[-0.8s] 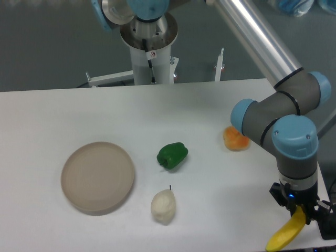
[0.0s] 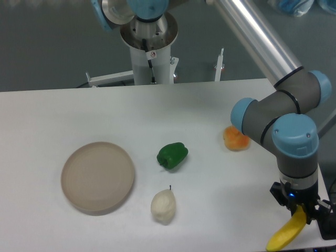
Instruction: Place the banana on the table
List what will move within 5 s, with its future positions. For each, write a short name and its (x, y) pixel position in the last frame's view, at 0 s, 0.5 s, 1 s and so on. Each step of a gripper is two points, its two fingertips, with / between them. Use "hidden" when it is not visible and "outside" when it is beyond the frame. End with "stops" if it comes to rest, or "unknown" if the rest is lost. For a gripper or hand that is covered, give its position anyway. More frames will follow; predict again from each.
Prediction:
yellow banana: (291, 226) (283, 217) (275, 208) (259, 181) (232, 147) (210, 127) (204, 124) (204, 123) (203, 125) stops
gripper: (311, 221)/(297, 215) (311, 221)/(297, 215) (301, 213)/(288, 207) (276, 180)/(265, 174) (248, 144)/(240, 138) (223, 125)/(216, 119) (215, 120)/(207, 115) (215, 119)/(207, 115) (215, 122)/(208, 116) stops

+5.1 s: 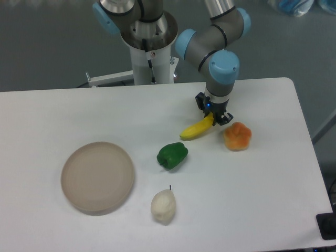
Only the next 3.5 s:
gripper: (214, 123)/(207, 117) (216, 125)/(206, 117) (230, 129)/(209, 114) (248, 134)/(224, 121) (272, 153)/(244, 139) (283, 161)/(253, 148) (282, 165)/(252, 152) (280, 166)/(250, 152)

